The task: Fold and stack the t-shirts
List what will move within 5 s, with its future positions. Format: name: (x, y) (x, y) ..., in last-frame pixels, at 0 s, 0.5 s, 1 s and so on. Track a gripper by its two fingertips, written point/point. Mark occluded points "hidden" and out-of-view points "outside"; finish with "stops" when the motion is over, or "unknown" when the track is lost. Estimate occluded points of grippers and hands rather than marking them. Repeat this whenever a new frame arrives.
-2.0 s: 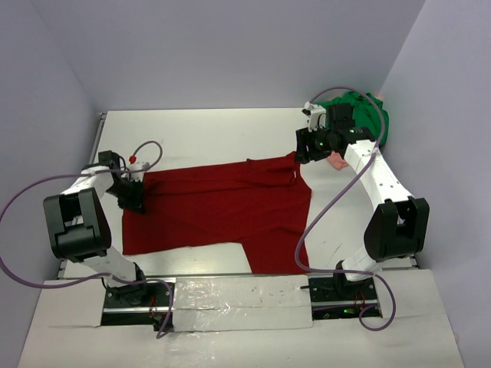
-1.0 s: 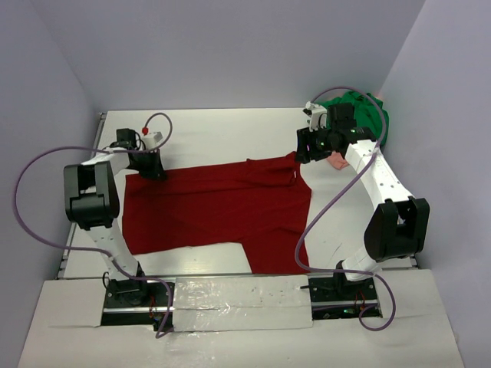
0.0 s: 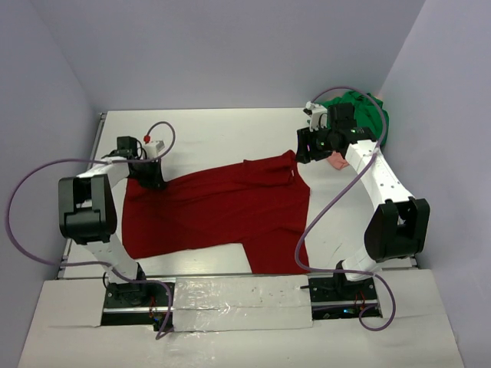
left gripper: (162, 189)/(166, 188) (159, 190)/(162, 188) (161, 197)/(165, 195) (161, 198)/(164, 197) (159, 196)/(162, 195) (157, 193)/(160, 193) (160, 193)/(163, 193) (168, 195)/(171, 195) (173, 193)/(176, 193) (174, 192)/(177, 192) (171, 196)/(174, 196)

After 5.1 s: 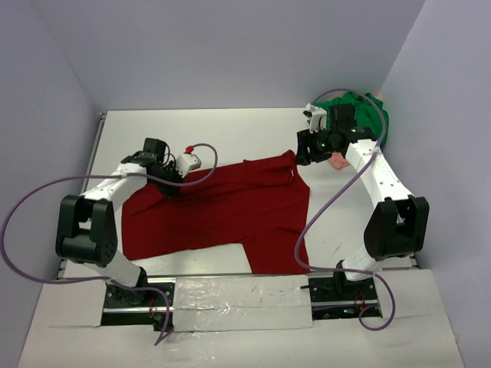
left gripper: (170, 197)/(173, 197) (171, 209)/(175, 209) (178, 226)/(189, 221) (181, 201)/(194, 175) (179, 196)/(192, 169) (179, 193)/(192, 166) (179, 193)/(192, 166) (182, 198)/(193, 172) (183, 203)/(195, 177) stops
right gripper: (296, 161)/(303, 165) (296, 161)/(303, 165) (293, 161)/(301, 164) (283, 169)/(293, 170) (281, 163)/(292, 164) (282, 160)/(291, 161) (287, 161)/(291, 162) (289, 159)/(292, 160) (289, 172)/(292, 172) (280, 182)/(291, 209) (271, 163)/(279, 190)

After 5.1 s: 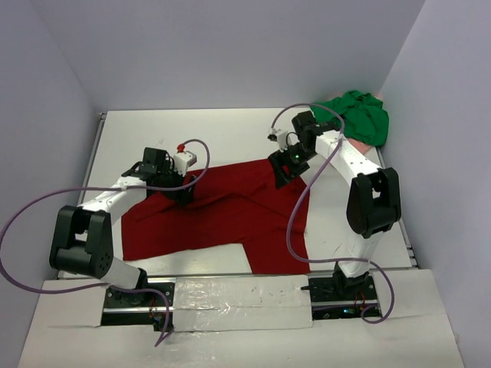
red t-shirt: (226, 214) (222, 214) (217, 214) (214, 214) (226, 210) stops
left gripper: (183, 205)/(195, 179) (180, 209)/(192, 183) (171, 200)/(183, 179) (161, 181)/(173, 168) (143, 182)/(154, 167) (148, 193)/(159, 181) (135, 203)/(149, 199) (124, 209)/(144, 210) (127, 211)/(147, 212) (133, 212)/(145, 212) (131, 209)/(144, 209)
right gripper: (270, 160)/(278, 188) (266, 159)/(273, 186) (263, 164)/(268, 184) (257, 172)/(260, 180) (275, 170)/(280, 171) (309, 164)/(313, 167) (304, 162)/(308, 164) stops

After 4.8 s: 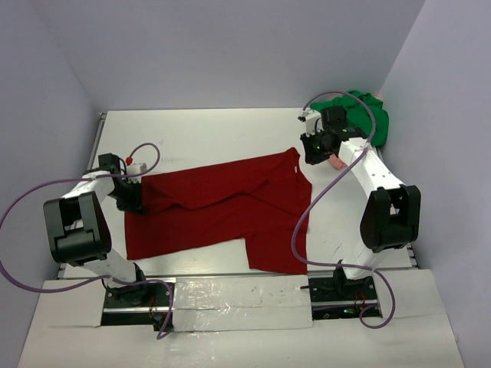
left gripper: (138, 213)/(143, 213) (123, 205)/(146, 206) (124, 209)/(146, 209) (129, 211)/(146, 212) (136, 210)/(141, 210) (131, 208)/(136, 208) (120, 209)/(136, 210) (113, 207)/(138, 208) (119, 198)/(141, 199) (122, 197)/(145, 196) (140, 191)/(151, 190)
right gripper: (306, 162)/(310, 164) (306, 162)/(310, 164) (305, 162)/(309, 164) (305, 162)/(309, 164) (305, 163)/(309, 165) (305, 164)/(309, 166) (305, 165)/(309, 167) (301, 167)/(305, 171) (283, 173)/(286, 180) (264, 171)/(266, 179) (268, 165)/(271, 169)

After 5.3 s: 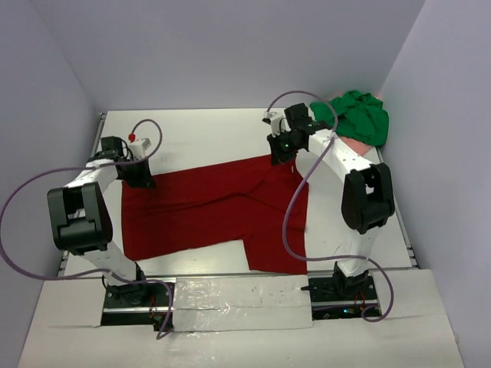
red t-shirt: (223, 210) (226, 205) (231, 197) (228, 194) (225, 192) stops
left gripper: (150, 188)/(155, 186) (162, 185)/(165, 184) (170, 168)/(174, 166) (170, 162)/(177, 160) (166, 159)/(180, 153) (158, 160)/(169, 148) (150, 166)/(160, 155) (151, 173)/(161, 163) (150, 175)/(159, 166) (148, 181)/(159, 172) (147, 183)/(159, 176)
right gripper: (272, 163)/(275, 164) (286, 151)/(290, 153) (305, 141)/(309, 144) (303, 156)/(308, 159) (288, 173)/(293, 175) (284, 176)/(288, 179) (286, 169)/(290, 171) (286, 171)/(290, 172) (292, 155)/(296, 156) (288, 156)/(291, 158) (287, 163)/(291, 164)

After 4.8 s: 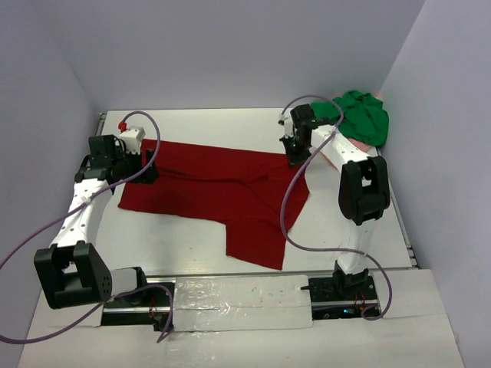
left gripper: (147, 183)/(159, 176) (147, 183)/(159, 176) (147, 183)/(158, 176) (138, 194)/(151, 188) (115, 225)/(136, 225) (110, 224)/(131, 223) (110, 219)/(131, 216) (108, 215)/(129, 212) (115, 209)/(122, 207) stops
right gripper: (289, 165)/(293, 166) (284, 160)/(287, 162) (279, 150)/(284, 152) (286, 157)/(295, 159) (288, 151)/(297, 158) (287, 160)/(298, 166) (286, 166)/(298, 172) (285, 170)/(298, 175) (285, 172)/(299, 178) (276, 198)/(291, 220) (264, 225)/(283, 243)

